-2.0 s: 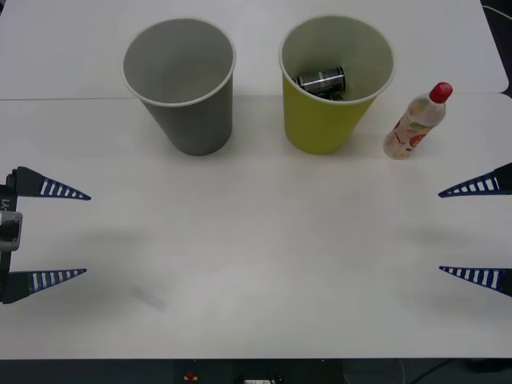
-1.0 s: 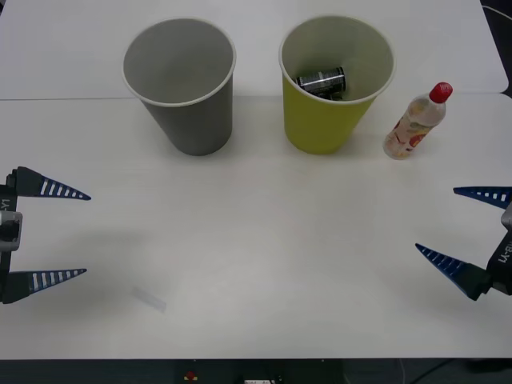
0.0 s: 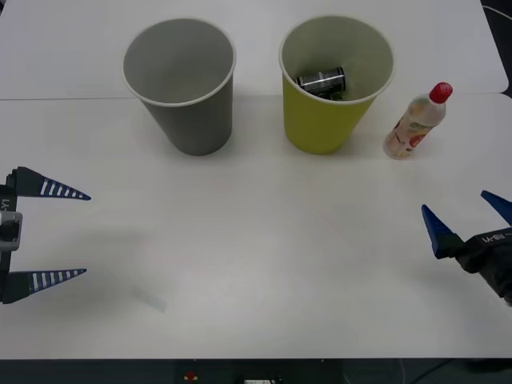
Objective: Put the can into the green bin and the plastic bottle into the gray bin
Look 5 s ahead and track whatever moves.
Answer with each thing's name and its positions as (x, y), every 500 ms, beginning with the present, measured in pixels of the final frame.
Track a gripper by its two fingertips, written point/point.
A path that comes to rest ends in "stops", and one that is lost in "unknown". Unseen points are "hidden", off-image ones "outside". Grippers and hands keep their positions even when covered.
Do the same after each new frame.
plastic bottle with red cap: (416, 124) (416, 124) (416, 124) (416, 124) (416, 124) (416, 124) (416, 124) (419, 124) (426, 124) (432, 123) (452, 121)
robot's right gripper: (428, 206)/(483, 194) (414, 194)/(464, 187) (402, 179)/(451, 173) (393, 165)/(441, 160) (388, 147)/(436, 143) (385, 131)/(433, 129) (384, 121)/(431, 118) (395, 121)/(415, 119) (396, 120)/(408, 119) (410, 127)/(422, 125) (433, 130)/(445, 126)

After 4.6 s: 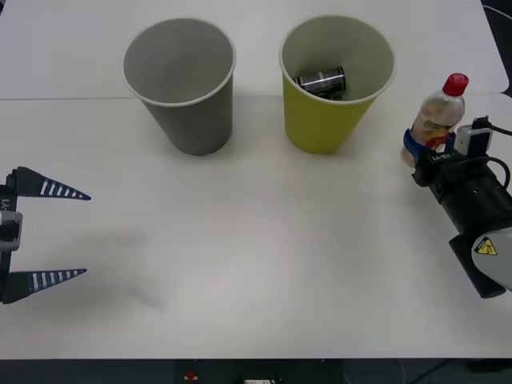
plastic bottle with red cap: (434, 123) (456, 120) (470, 115) (465, 99) (444, 83) (394, 66) (318, 43) (241, 27) (188, 23) (186, 47) (191, 76)
robot's right gripper: (416, 129)/(428, 126) (435, 131)/(448, 126) (444, 132)/(455, 126) (439, 123)/(450, 118) (425, 108)/(434, 101) (370, 90)/(379, 81) (300, 63)/(309, 52) (230, 42)/(239, 30) (174, 25)/(184, 14) (162, 28)/(171, 17) (151, 37)/(178, 7)

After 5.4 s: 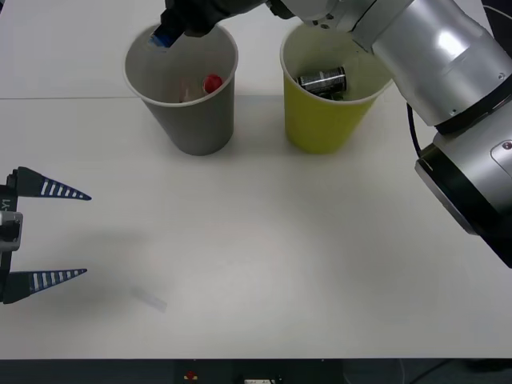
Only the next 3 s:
robot's right gripper: (151, 34)/outside (187, 16)/outside (258, 33)/outside (332, 83)/(353, 24) (412, 146)/(421, 78) (455, 180)/(464, 109) (473, 211)/(480, 141)

